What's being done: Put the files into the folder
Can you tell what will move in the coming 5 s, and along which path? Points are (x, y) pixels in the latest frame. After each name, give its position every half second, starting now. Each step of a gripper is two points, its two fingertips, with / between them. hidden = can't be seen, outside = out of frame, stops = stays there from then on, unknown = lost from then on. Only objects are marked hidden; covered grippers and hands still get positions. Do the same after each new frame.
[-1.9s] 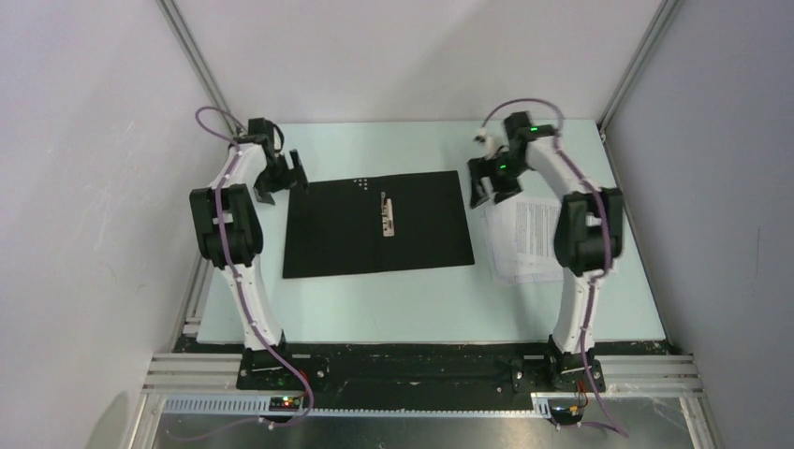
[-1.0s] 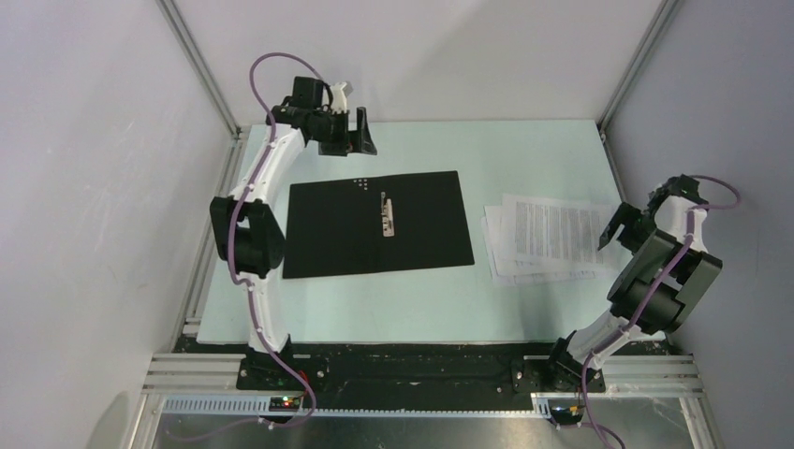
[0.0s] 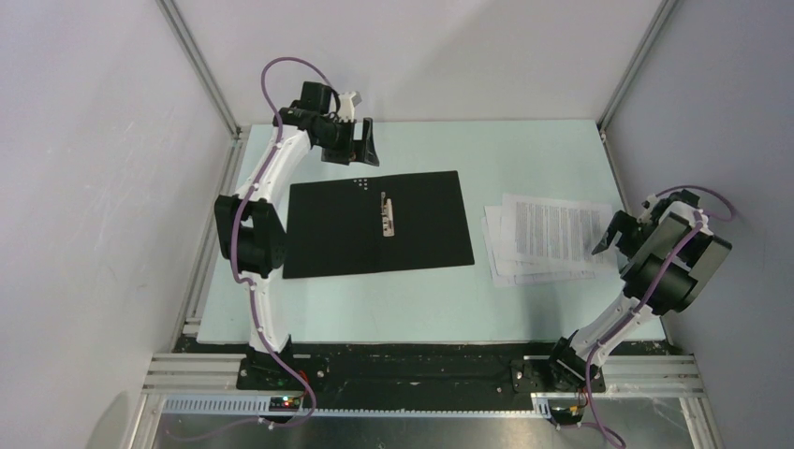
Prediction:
printed text sheet: (557, 232) (552, 228) (541, 222) (529, 216) (527, 213) (524, 211) (524, 212) (524, 213) (523, 216) (523, 221) (522, 224)
printed text sheet: (542, 237) (541, 236) (534, 230) (524, 224) (524, 222) (521, 221) (521, 221) (521, 222) (521, 225) stops
robot's left gripper: (351, 163)/(378, 163) (350, 163)/(377, 164) (350, 164)/(378, 165) (355, 173)/(382, 176) (392, 163)/(415, 181) (441, 165)/(458, 193) (492, 186)/(506, 218) (518, 205)/(530, 233) (527, 202)/(537, 220) (520, 209)/(533, 237) (518, 210)/(528, 236)
robot's right gripper: (594, 253)/(620, 271) (595, 248)/(613, 262) (596, 245)/(602, 250) (585, 240)/(585, 240) (579, 215)/(579, 215) (571, 202)/(571, 202) (568, 198)/(568, 198) (571, 200)/(571, 200) (565, 208)/(565, 208) (571, 206)/(571, 206) (572, 207)/(572, 207)

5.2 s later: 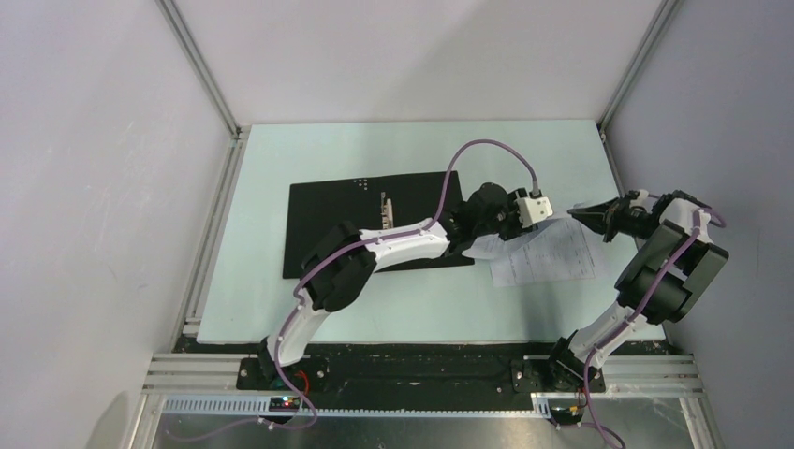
printed text sheet: (521, 224) (519, 225) (506, 219) (457, 215) (409, 212) (367, 209) (391, 214) stops
printed text sheet: (519, 229) (521, 233) (527, 247) stops
robot's left gripper: (524, 207)/(530, 224) (530, 222)/(530, 223) (524, 201)/(524, 201) (407, 101)/(407, 101) (338, 160)/(338, 160) (399, 168)/(399, 168) (432, 180)/(435, 179) (427, 175)/(449, 171) (332, 183)/(353, 178) (348, 221)/(360, 215) (361, 233)/(361, 233)
robot's right gripper: (569, 211)/(569, 211) (567, 214)/(567, 214) (591, 184)/(599, 207) (558, 175)/(582, 188) (487, 194)/(511, 196) (472, 187)/(486, 203) (459, 180)/(469, 196) (438, 182)/(443, 201) (441, 192)/(451, 210) (457, 173)/(471, 182) (463, 183)/(477, 192)

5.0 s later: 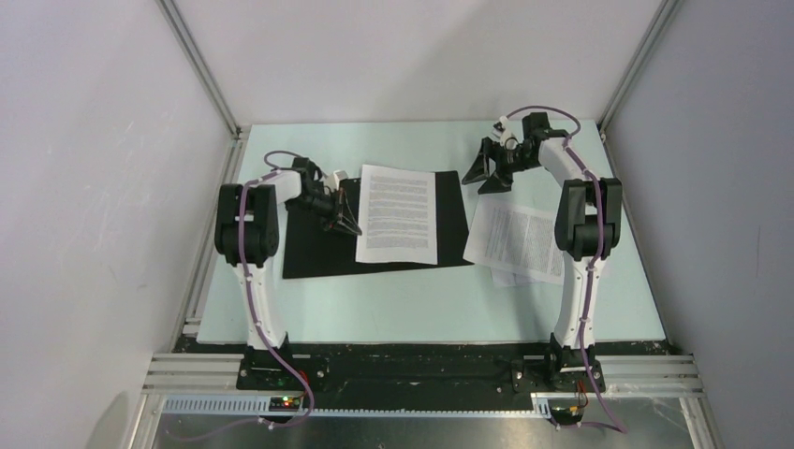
printed text sheet: (397, 215) (417, 216) (435, 216) (431, 221) stops
robot's left gripper: (361, 233)/(361, 233) (386, 226)/(386, 226) (410, 232)/(410, 232) (396, 246)/(396, 246) (391, 246)/(391, 246) (399, 237)/(399, 237) (391, 244)/(391, 244) stops
robot's right gripper: (463, 183)/(477, 192) (478, 184)/(492, 195) (480, 182)/(492, 195) (476, 182)/(488, 195) (475, 182)/(486, 195) (474, 183)/(486, 197) (474, 183)/(485, 196) (470, 186)/(482, 199) (457, 192)/(474, 202) (448, 185)/(467, 193) (441, 183)/(461, 191)

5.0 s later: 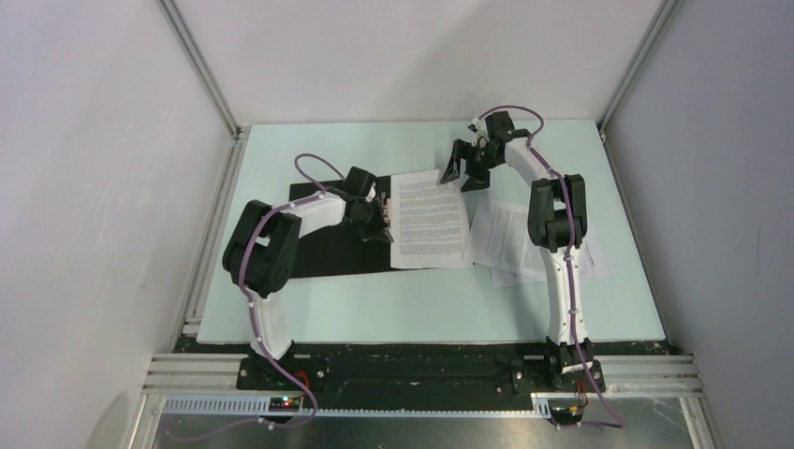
robot's left gripper: (391, 239)/(391, 239) (389, 235)/(389, 235) (387, 239)/(387, 239) (388, 237)/(388, 237) (372, 222)/(380, 221) (386, 167)/(409, 172) (440, 199)/(464, 200) (462, 210)/(484, 208) (471, 213)/(494, 210) (490, 215)/(505, 210) (500, 216)/(514, 206)
robot's right gripper: (441, 183)/(461, 191) (440, 182)/(459, 190) (440, 181)/(458, 188) (438, 178)/(457, 185) (449, 172)/(469, 178) (543, 172)/(566, 184) (580, 223)/(604, 242) (573, 238)/(596, 256) (570, 240)/(592, 259) (563, 239)/(586, 257) (562, 238)/(585, 256)

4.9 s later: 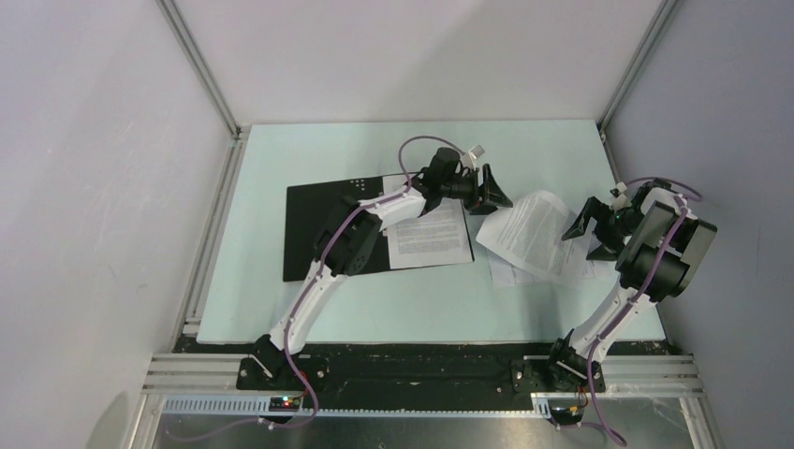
printed text sheet: (533, 237) (525, 237) (504, 190) (488, 183) (472, 180) (463, 180) (462, 175) (475, 163) (478, 167) (456, 192) (443, 220)
robot's left gripper: (501, 213)/(513, 205) (502, 220)/(508, 214) (488, 177)/(488, 177) (433, 146)/(433, 146) (424, 172)/(424, 172) (429, 175)/(429, 175) (423, 186)/(428, 179) (404, 184)/(435, 178) (357, 138)/(389, 140) (323, 177)/(355, 177) (308, 186)/(341, 187)
robot's right gripper: (563, 238)/(585, 256) (558, 237)/(580, 255) (567, 204)/(592, 223) (506, 182)/(521, 209) (473, 183)/(480, 213) (468, 180)/(472, 207) (469, 183)/(469, 183) (480, 158)/(480, 158) (482, 153)/(482, 153) (468, 179)/(468, 179) (455, 204)/(455, 204)

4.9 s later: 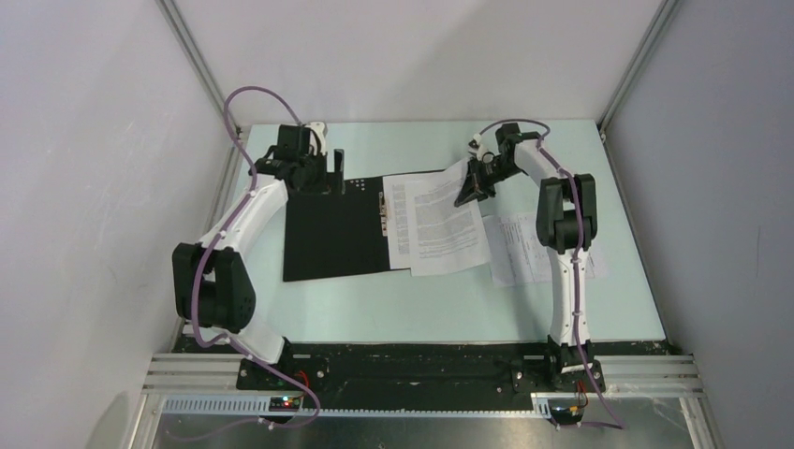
printed text sheet: (445, 221) (438, 217) (432, 215) (428, 215) stops
robot's left gripper: (309, 186)/(342, 187) (308, 185)/(341, 186) (308, 185)/(341, 186) (308, 185)/(341, 187) (310, 185)/(343, 187) (311, 185)/(344, 188) (311, 186)/(344, 188) (314, 186)/(346, 188) (323, 180)/(355, 182) (379, 173)/(408, 178) (451, 196)/(475, 201)
robot's right gripper: (456, 205)/(456, 205) (448, 200)/(448, 200) (443, 202)/(443, 202) (440, 203)/(440, 203) (436, 201)/(436, 201) (435, 203)/(439, 204) (431, 201)/(445, 202) (431, 194)/(455, 190) (467, 183)/(497, 179) (579, 216)/(612, 228) (602, 246)/(635, 260)

